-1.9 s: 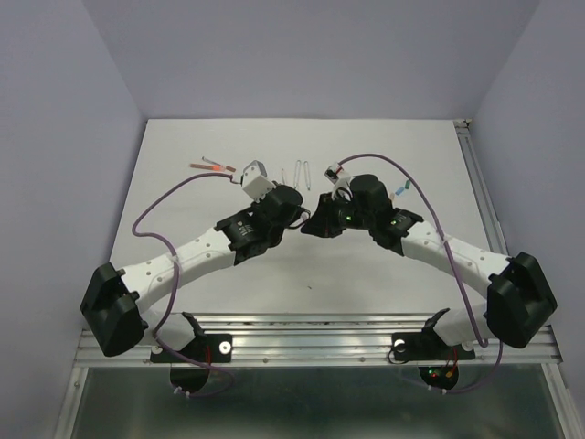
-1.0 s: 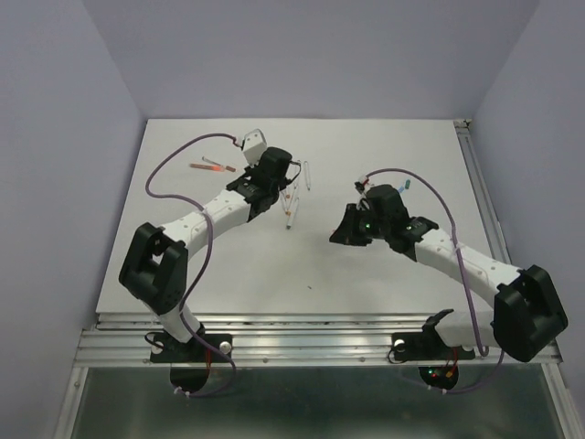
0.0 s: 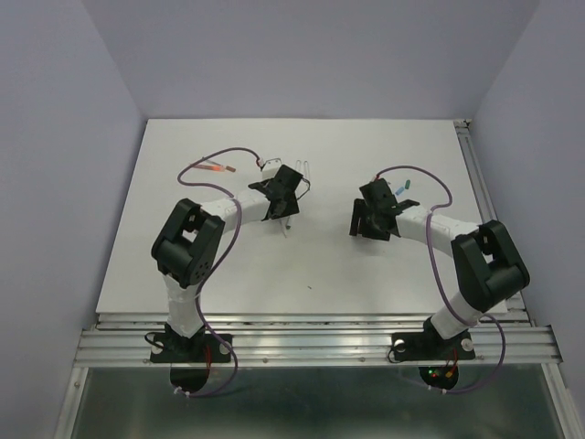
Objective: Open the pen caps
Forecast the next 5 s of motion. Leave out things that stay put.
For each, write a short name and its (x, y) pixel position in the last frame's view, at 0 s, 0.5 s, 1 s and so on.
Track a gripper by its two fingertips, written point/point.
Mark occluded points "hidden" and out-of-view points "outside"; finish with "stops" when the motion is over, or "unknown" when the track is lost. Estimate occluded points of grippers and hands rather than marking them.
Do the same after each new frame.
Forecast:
orange highlighter pen: (206, 167) (206, 167) (206, 167) (206, 167) (203, 172) (202, 194) (225, 208) (259, 211) (284, 213) (288, 211) (275, 195)
translucent orange pen cap: (219, 168) (219, 168) (219, 168) (219, 168) (216, 173) (214, 199) (233, 218) (265, 221) (291, 223) (295, 220) hidden
robot's left gripper: (271, 214)/(290, 210) (236, 181)/(261, 167) (194, 168)/(211, 150) (192, 176)/(205, 159) (192, 180)/(203, 167) (199, 186)/(199, 186) (218, 203)/(218, 203) (256, 201)/(256, 201) (285, 206)/(285, 206) (287, 205)/(287, 205) (289, 198)/(289, 198)
robot's right gripper: (353, 233)/(372, 236) (351, 217)/(380, 221) (355, 219)/(385, 222) (360, 221)/(390, 224) (361, 221)/(391, 224) (362, 221)/(391, 224) (337, 225)/(363, 223) (299, 250)/(319, 238) (282, 232)/(298, 226) (286, 232)/(290, 231) (291, 231)/(293, 230)

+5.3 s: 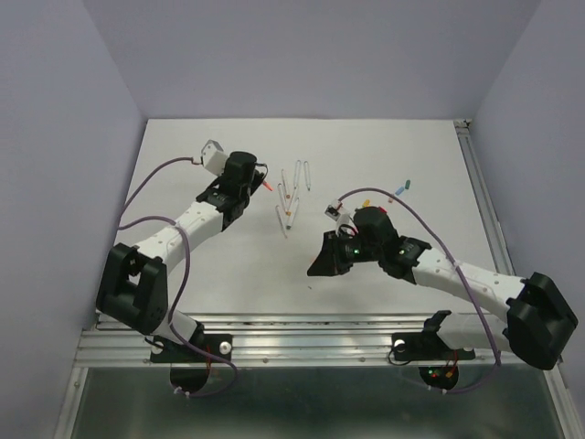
orange highlighter pen: (261, 180) (265, 186) (268, 209) stops
white pen with brown cap: hidden (218, 165) (218, 165) (218, 165) (218, 165) (218, 165) (218, 165) (216, 168) (226, 175) (286, 169) (449, 118)
robot's left gripper: (257, 173)/(257, 173) (263, 176)/(263, 176) (268, 209)/(268, 209) (265, 206)/(274, 203) (252, 200)/(275, 193) (219, 169)/(241, 155) (207, 167)/(225, 154) (211, 166)/(214, 164) (215, 178)/(215, 178) (248, 165)/(248, 165) (276, 186)/(276, 186)
robot's right gripper: (307, 271)/(308, 270) (323, 250)/(326, 250) (368, 225)/(371, 226) (370, 224)/(375, 225) (368, 211)/(385, 217) (366, 201)/(394, 210) (372, 206)/(400, 215) (375, 207)/(404, 215) (371, 207)/(400, 214) (329, 219)/(350, 214) (312, 230)/(334, 224)

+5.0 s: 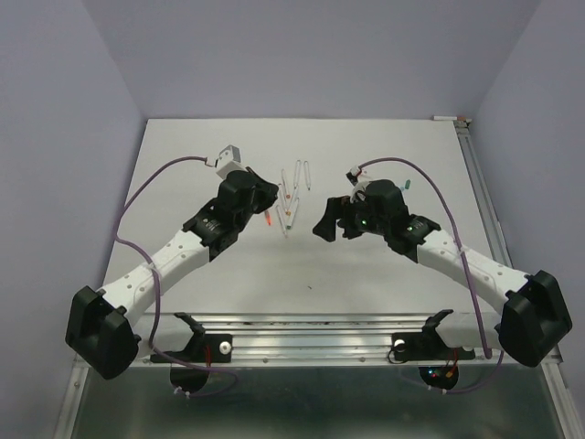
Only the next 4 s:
robot's left gripper: (276, 186)/(276, 186) (275, 187)/(275, 187) (250, 176)/(276, 162) (237, 163)/(262, 151) (235, 162)/(260, 150) (236, 163)/(260, 152) (233, 162)/(257, 150) (206, 156)/(232, 140) (187, 186)/(212, 166)
robot's right gripper: (312, 230)/(334, 224) (325, 217)/(353, 216) (377, 157)/(401, 174) (419, 111)/(442, 125) (432, 117)/(455, 127) (423, 117)/(448, 119) (425, 117)/(451, 121) (403, 101)/(430, 116) (413, 174)/(439, 191)

